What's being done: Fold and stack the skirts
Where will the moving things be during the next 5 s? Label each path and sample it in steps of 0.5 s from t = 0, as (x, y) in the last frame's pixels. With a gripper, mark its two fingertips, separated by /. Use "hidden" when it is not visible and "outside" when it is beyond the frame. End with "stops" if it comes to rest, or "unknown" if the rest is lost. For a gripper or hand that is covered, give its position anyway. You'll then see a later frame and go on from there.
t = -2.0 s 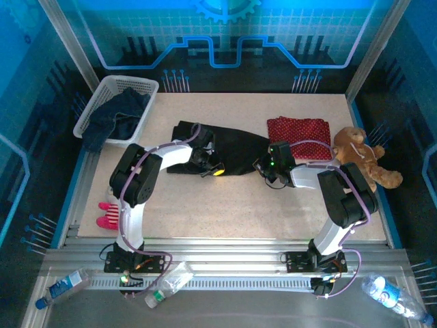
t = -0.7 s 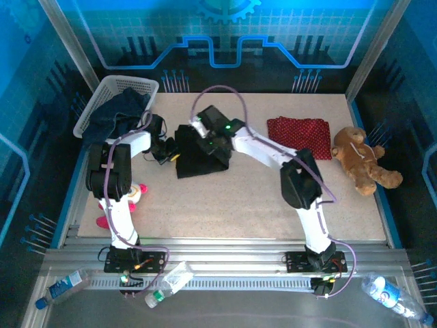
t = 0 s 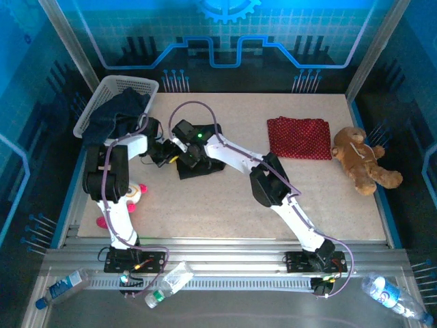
black skirt: (200, 151) (201, 153) (208, 159) stops
robot's left gripper: (176, 159)/(176, 159) (176, 159)/(177, 158) (168, 151)/(173, 146) (175, 156)/(180, 151) (178, 157)/(181, 154) (181, 156)/(181, 156) (182, 154)/(182, 154) (182, 151)/(182, 151) (185, 150)/(185, 150) (173, 151)/(179, 145) (206, 158)/(213, 152)
robot's right gripper: (191, 158)/(191, 158) (192, 168)/(193, 167) (193, 179)/(199, 170) (199, 148)/(211, 146) (191, 149)/(204, 147) (188, 149)/(200, 147) (193, 150)/(193, 150) (194, 148)/(194, 148) (190, 148)/(190, 148) (192, 144)/(201, 141) (215, 142)/(215, 142)

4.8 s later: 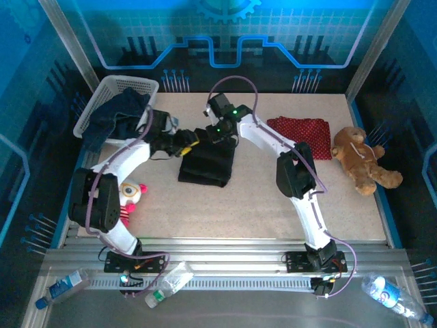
black skirt: (207, 158) (208, 159) (209, 160) (210, 161) (210, 161) (209, 161) (208, 160) (208, 159) (207, 159) (232, 147) (265, 133)
robot's left gripper: (189, 148)/(196, 142) (200, 171)/(207, 164) (189, 154)/(202, 145) (197, 165)/(210, 149) (192, 169)/(206, 154) (192, 168)/(207, 154) (190, 166)/(207, 154) (190, 165)/(206, 153) (189, 165)/(206, 153) (177, 162)/(190, 146) (181, 160)/(193, 144)
robot's right gripper: (213, 138)/(213, 137) (221, 151)/(222, 151) (220, 161)/(226, 163) (214, 144)/(215, 144) (224, 150)/(225, 151) (215, 150)/(220, 151) (226, 150)/(245, 156) (221, 153)/(236, 160) (219, 159)/(222, 161) (244, 145)/(245, 145) (279, 121)/(280, 121)

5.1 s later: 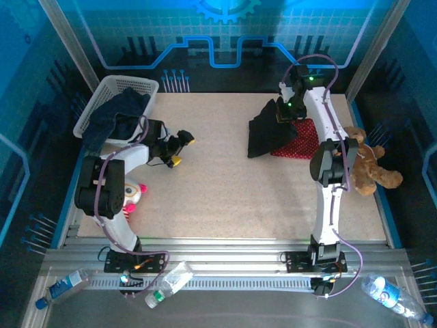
black skirt: (271, 130) (277, 124) (288, 129) (292, 134) (297, 136) stops
buttoned denim skirt: (114, 118) (114, 118) (114, 118) (114, 118) (114, 118) (114, 118) (114, 118) (114, 117) (114, 116) (112, 107) (117, 94)
robot's left gripper: (181, 159)/(193, 142) (181, 160)/(193, 144) (181, 162)/(193, 145) (181, 164)/(193, 147) (180, 165)/(193, 149) (177, 166)/(190, 150) (170, 154)/(185, 138) (118, 106)/(139, 93) (115, 120)/(126, 109) (111, 82)/(112, 81) (78, 2)/(79, 1)
robot's right gripper: (280, 121)/(281, 121) (282, 113)/(283, 113) (296, 117)/(297, 117) (302, 131)/(303, 131) (310, 133)/(314, 133) (312, 125)/(331, 125) (296, 134)/(314, 136) (289, 120)/(313, 123) (280, 141)/(303, 148) (283, 136)/(305, 143) (281, 130)/(302, 138)

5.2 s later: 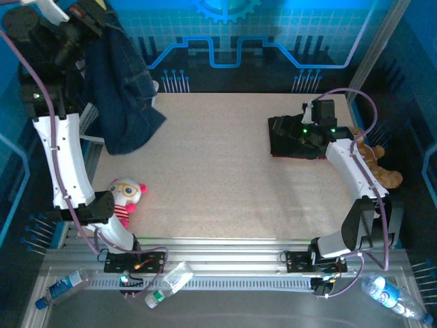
buttoned denim skirt: (119, 89) (184, 120) (222, 120) (219, 134) (217, 141) (216, 140) (210, 142) (205, 144) (205, 145) (207, 145) (209, 150)
robot's left gripper: outside (173, 37)/(174, 36) (214, 75)/(215, 74) (199, 85)/(213, 77) (177, 145)/(196, 144) (204, 170)/(223, 176) (190, 159)/(191, 159) (147, 104)/(148, 104) (145, 100)/(146, 100) (151, 96)/(151, 96) (132, 110)/(132, 111)
robot's right gripper: (278, 127)/(299, 135) (245, 134)/(260, 128) (214, 145)/(222, 131) (207, 136)/(207, 136) (223, 100)/(224, 100) (220, 97)/(221, 97) (235, 91)/(235, 91) (272, 96)/(272, 96) (275, 96)/(276, 95) (272, 104)/(273, 104) (278, 130)/(278, 130)

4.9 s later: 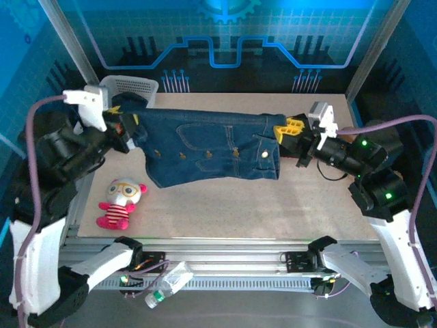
buttoned denim skirt: (208, 145) (210, 171) (218, 161) (218, 161) (218, 161) (218, 161) (218, 162) (216, 161) (215, 160) (216, 160) (211, 161)
robot's left gripper: (133, 106)/(134, 107) (170, 104)/(171, 104) (182, 112)/(202, 118) (184, 147)/(203, 136) (177, 191)/(192, 174) (183, 187)/(199, 170) (176, 208)/(190, 189) (167, 201)/(183, 184) (174, 171)/(189, 155) (178, 166)/(191, 150) (165, 148)/(177, 130)
robot's right gripper: (277, 125)/(277, 125) (262, 123)/(263, 123) (249, 121)/(267, 118) (242, 132)/(262, 135) (240, 169)/(260, 177) (245, 176)/(266, 185) (248, 179)/(269, 187) (247, 183)/(269, 187) (235, 157)/(255, 163) (236, 157)/(257, 161) (230, 126)/(250, 133)

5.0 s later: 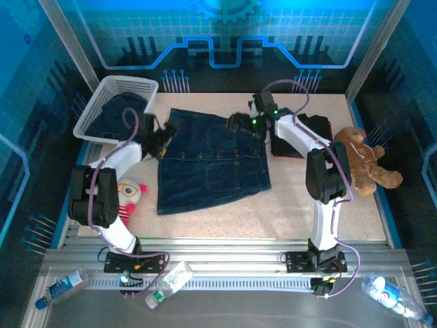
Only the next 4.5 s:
robot's left gripper: (165, 150)/(177, 132) (176, 117)/(186, 101) (178, 118)/(188, 102) (176, 112)/(188, 97) (171, 100)/(185, 84) (165, 185)/(176, 165) (163, 208)/(171, 186) (164, 210)/(171, 188) stops
robot's right gripper: (230, 127)/(250, 134) (236, 114)/(254, 121) (241, 118)/(259, 126) (238, 121)/(257, 128) (239, 125)/(261, 131) (251, 170)/(271, 178) (251, 187)/(266, 198) (251, 181)/(265, 194) (254, 185)/(264, 194) (255, 184)/(264, 194)

